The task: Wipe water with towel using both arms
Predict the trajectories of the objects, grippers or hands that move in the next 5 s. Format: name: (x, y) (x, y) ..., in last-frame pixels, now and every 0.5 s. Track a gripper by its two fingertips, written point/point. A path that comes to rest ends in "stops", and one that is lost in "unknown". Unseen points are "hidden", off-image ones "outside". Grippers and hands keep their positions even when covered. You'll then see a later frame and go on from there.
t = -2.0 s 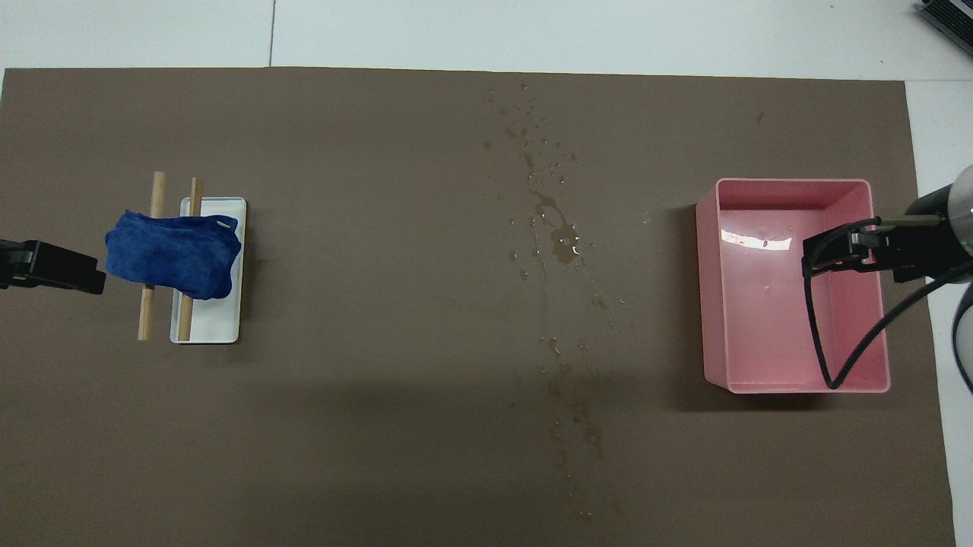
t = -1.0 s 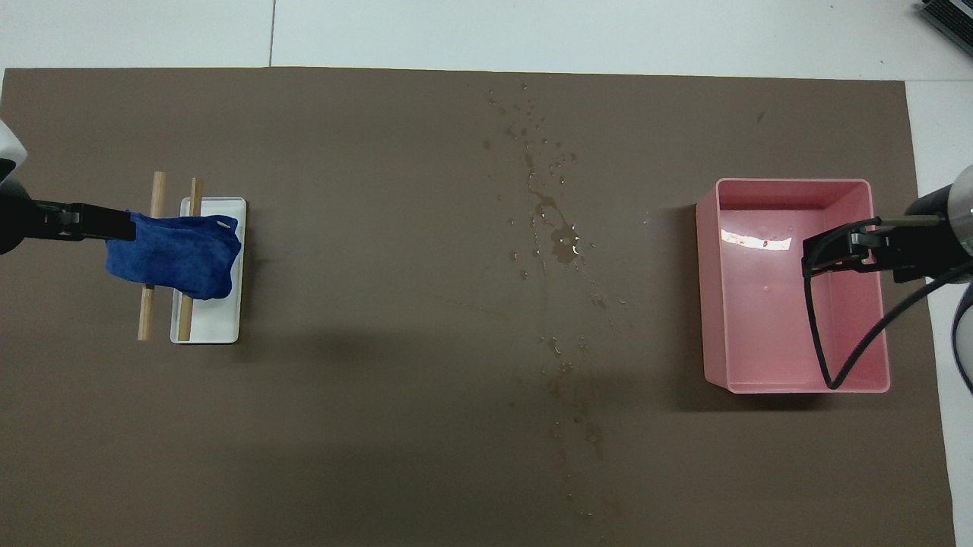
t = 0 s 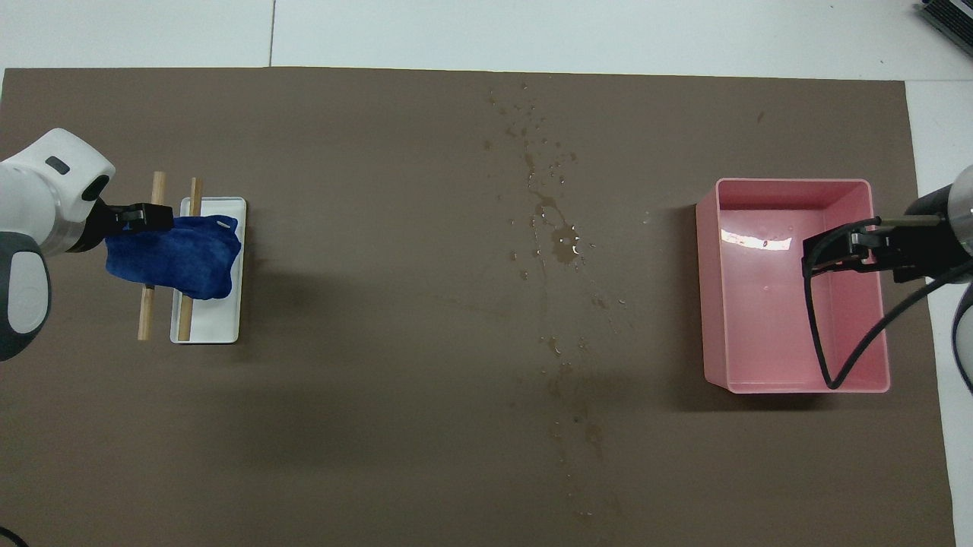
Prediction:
blue towel: (175, 254) (179, 251) (177, 252) (213, 263) (291, 272) (381, 249) (415, 247) (415, 254) (414, 261) stops
robot's left gripper: (163, 222)/(95, 230) (161, 229)/(123, 234) (132, 232)/(119, 236) (188, 247)/(181, 258) (267, 259)/(264, 273) (347, 230)/(349, 245) (388, 237)/(391, 252) (387, 248)/(390, 264) (391, 249)/(394, 265) (391, 256)/(394, 273) (393, 257)/(396, 277)
robot's right gripper: (894, 272)/(808, 268) (897, 272)/(811, 267) (897, 272)/(811, 267) (863, 276)/(782, 269) (749, 304)/(672, 267) (573, 340)/(525, 261) (478, 321)/(454, 232) (461, 290)/(446, 205) (442, 310)/(425, 233) (436, 274)/(432, 253) (441, 273)/(437, 258)

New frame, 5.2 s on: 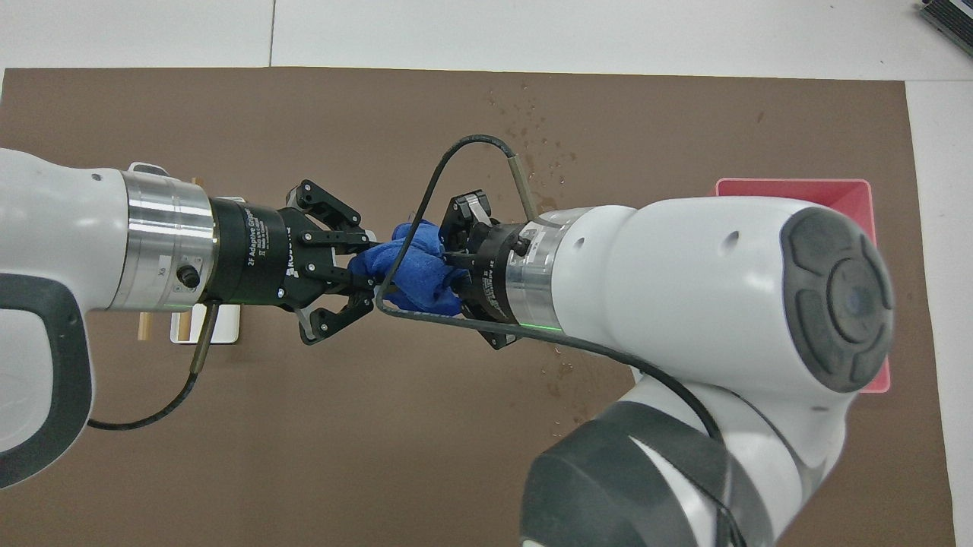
blue towel: (412, 269) (456, 251) (492, 165) (511, 122) (520, 131) (530, 158) (542, 195) (550, 258) (568, 344) (585, 385) (626, 371)
robot's left gripper: (387, 240)/(396, 292) (341, 223)/(351, 309) (261, 206)/(235, 282) (193, 216)/(132, 259) (175, 233)/(99, 246) (190, 224)/(115, 226) (144, 259)/(63, 254) (128, 275)/(43, 271) stops
robot's right gripper: (455, 281)/(450, 268) (498, 258)/(491, 246) (504, 159)/(496, 152) (526, 113)/(518, 108) (533, 138)/(526, 135) (558, 180)/(551, 176) (565, 219)/(558, 215) (571, 274)/(564, 270) (595, 369)/(586, 365) (618, 428)/(608, 425) (632, 444)/(622, 440)

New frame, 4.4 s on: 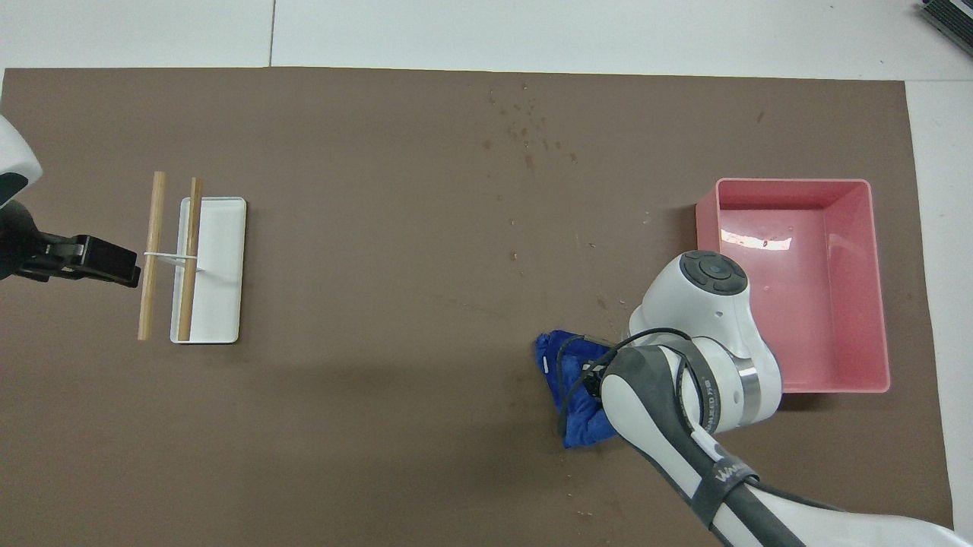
blue towel: (578, 387) (618, 374) (658, 360) (709, 330) (776, 276) (787, 263) (772, 278) stops
robot's right gripper: (613, 419)/(604, 416) (631, 450)/(621, 447) (649, 402)/(638, 398) (744, 320)/(731, 317) (834, 252)/(821, 252) (811, 258)/(801, 259) (829, 260)/(788, 258) (864, 235)/(790, 229) (901, 233)/(815, 227) (941, 266)/(849, 258) (953, 273)/(861, 263)

